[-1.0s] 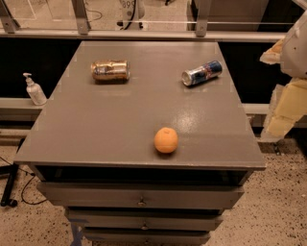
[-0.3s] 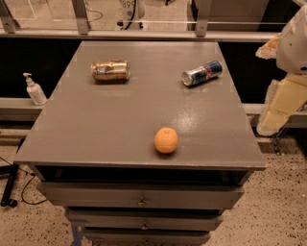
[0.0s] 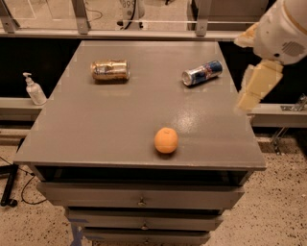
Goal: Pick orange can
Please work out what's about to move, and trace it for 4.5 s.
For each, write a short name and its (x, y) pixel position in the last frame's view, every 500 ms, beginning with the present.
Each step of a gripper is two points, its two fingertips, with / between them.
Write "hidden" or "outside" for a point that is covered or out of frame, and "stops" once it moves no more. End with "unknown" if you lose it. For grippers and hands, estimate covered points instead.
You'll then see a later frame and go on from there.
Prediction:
robot gripper: (240, 111)/(235, 42) (196, 95)/(198, 35) (167, 89)/(175, 34) (152, 86)/(163, 37) (137, 83)/(152, 39) (123, 82)/(140, 42) (114, 82)/(129, 47) (109, 80)/(121, 53) (108, 75)/(114, 58) (109, 73)/(114, 55)

